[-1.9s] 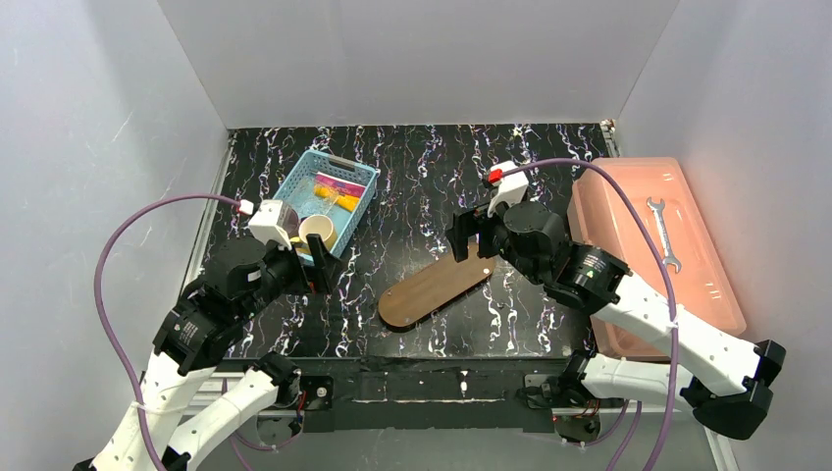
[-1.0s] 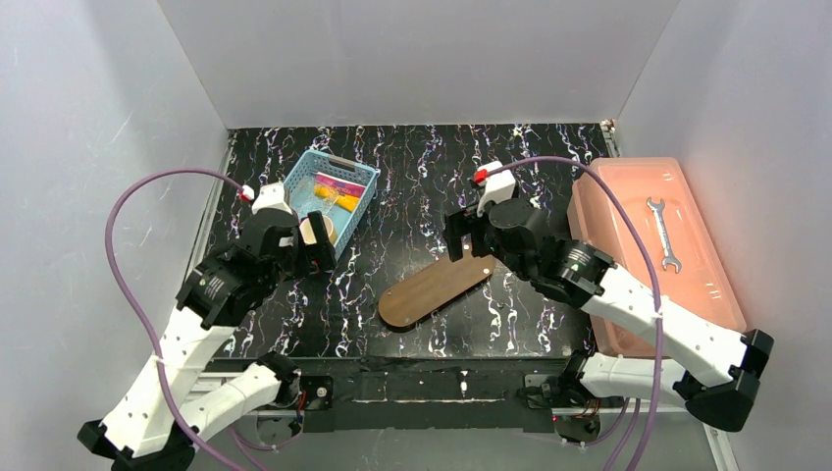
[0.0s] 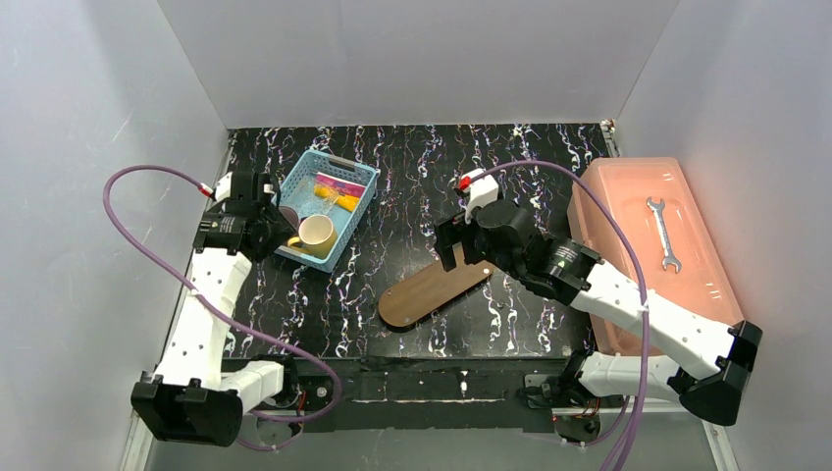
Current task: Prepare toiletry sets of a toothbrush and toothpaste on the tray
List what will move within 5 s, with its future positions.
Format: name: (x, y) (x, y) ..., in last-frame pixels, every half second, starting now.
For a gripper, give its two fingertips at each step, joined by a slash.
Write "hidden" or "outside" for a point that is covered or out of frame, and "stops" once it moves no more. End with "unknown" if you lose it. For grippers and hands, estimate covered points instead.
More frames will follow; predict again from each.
light blue plastic basket: (325, 208) (325, 208) (325, 208) (325, 208) (326, 208) (326, 207) (336, 204) (369, 200) (402, 195) (412, 198) (412, 198)
yellow mug: (316, 235) (316, 235) (316, 235) (316, 235) (315, 235) (315, 235) (319, 229) (344, 220) (368, 210) (378, 208) (378, 208)
purple mug: (285, 221) (285, 221) (285, 221) (285, 221) (285, 221) (285, 220) (295, 210) (328, 196) (361, 182) (376, 180) (377, 180)
yellow toothpaste tube: (337, 198) (337, 198) (337, 198) (337, 198) (337, 198) (338, 198) (354, 197) (389, 198) (424, 199) (437, 203) (438, 203)
pink toothpaste tube: (341, 185) (341, 185) (341, 185) (341, 185) (341, 185) (343, 185) (360, 185) (399, 189) (437, 194) (450, 200) (451, 200)
robot's left gripper: (270, 245)/(284, 235) (271, 252)/(281, 242) (276, 254)/(285, 245) (279, 253)/(287, 245) (286, 254)/(291, 249) (287, 252)/(290, 249) (291, 236)/(294, 234) (316, 214)/(319, 213) (349, 199)/(352, 199) (356, 197)/(359, 197) (347, 195)/(364, 194)
robot's right gripper: (435, 244)/(472, 226) (441, 248)/(478, 229) (444, 252)/(481, 232) (446, 251)/(483, 232) (448, 255)/(485, 236) (448, 255)/(485, 236) (449, 257)/(485, 237) (454, 266)/(489, 244) (458, 272)/(493, 249) stops

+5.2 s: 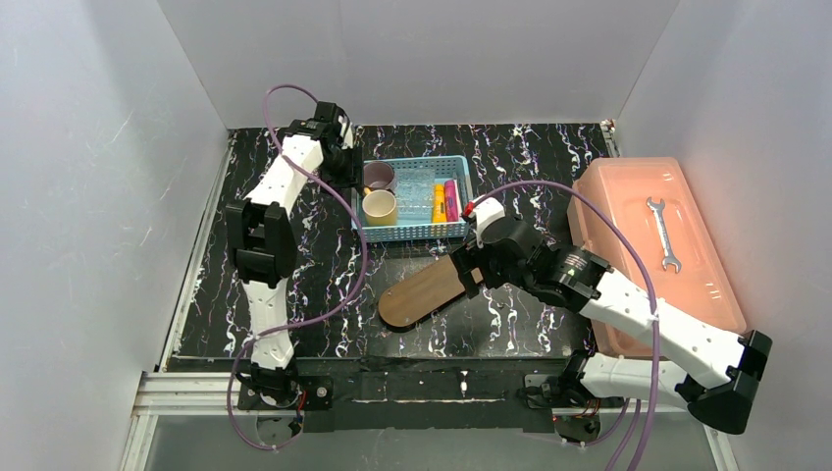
oval wooden tray: (437, 288) (437, 288) (437, 288) (437, 288) (437, 288) (436, 289) (429, 298) (424, 305) (421, 310) (426, 307) (426, 304)
robot's left gripper: (345, 194)/(363, 193) (328, 194)/(349, 193) (329, 226)/(354, 224) (348, 256)/(373, 260) (361, 286)/(385, 286) (364, 309)/(388, 300) (364, 323)/(389, 309) (366, 342)/(391, 323) (368, 343)/(392, 322) (370, 330)/(395, 309) (363, 311)/(387, 289)
robot's right gripper: (459, 276)/(495, 255) (458, 270)/(493, 254) (480, 244)/(503, 240) (500, 235)/(501, 235) (494, 237)/(494, 237) (486, 238)/(486, 238) (483, 252)/(483, 252) (477, 261)/(477, 261) (473, 269)/(473, 269) (474, 275)/(474, 275) (478, 274)/(478, 274)

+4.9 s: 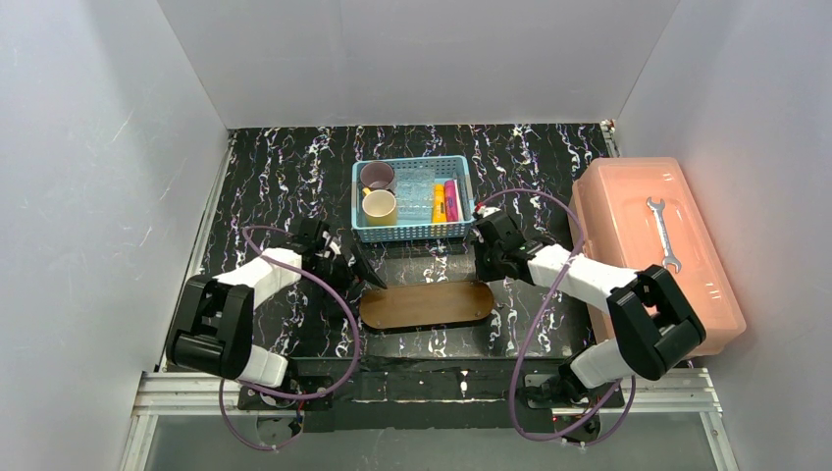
robot's left gripper: (362, 310)/(386, 288) (349, 290)/(374, 272) (331, 270)/(361, 260) (311, 266)/(345, 260) (299, 262)/(335, 257) stops
robot's right gripper: (479, 274)/(479, 274) (477, 251)/(480, 251) (449, 212)/(462, 209) (402, 199)/(422, 192) (389, 200)/(408, 194) (388, 199)/(401, 194) (389, 203)/(396, 201) (393, 200)/(393, 200) (393, 199)/(393, 199) (398, 190)/(398, 190) (409, 195)/(410, 195)

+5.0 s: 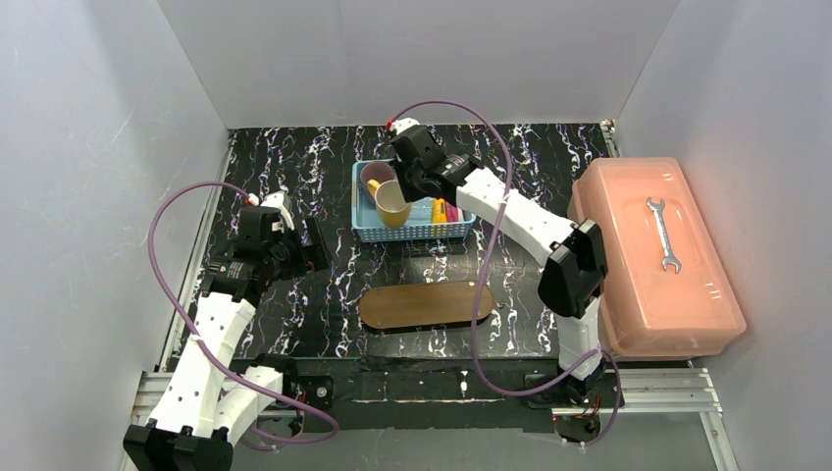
yellow mug: (391, 203) (394, 231) (387, 261) (379, 291) (375, 296) stops
robot's right gripper: (407, 190)/(408, 190) (407, 215)/(407, 214) (385, 265)/(385, 265) (382, 274)/(382, 274) (378, 275)/(378, 275) (377, 278)/(377, 277) (377, 278)/(377, 277) (375, 279)/(378, 274) (364, 265)/(372, 251) (353, 219)/(363, 207) (365, 196)/(376, 185)

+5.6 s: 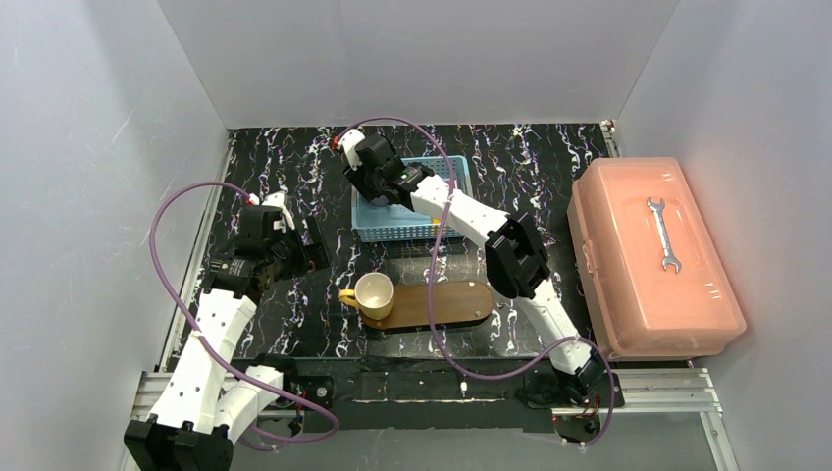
robot's right gripper: (361, 187)/(372, 177) (360, 188)/(371, 177) (359, 185)/(367, 176) (363, 189)/(366, 185) (364, 187)/(364, 186) (359, 180)/(360, 179) (358, 171)/(359, 170) (398, 200)/(399, 199) (439, 253)/(440, 252) (457, 285)/(457, 284) (462, 296)/(462, 294)

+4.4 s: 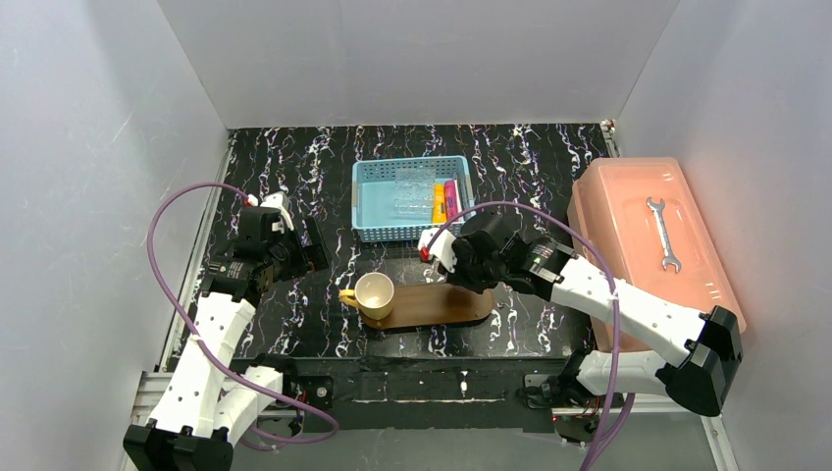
robot's right gripper: (452, 278)/(453, 277) (460, 292)/(460, 291) (461, 293)/(461, 292) (461, 299)/(461, 297) (465, 305)/(466, 303) (464, 305)/(465, 300) (463, 305)/(465, 298) (458, 293)/(463, 277) (437, 242)/(455, 218) (412, 199)/(443, 184) (395, 189)/(426, 183)

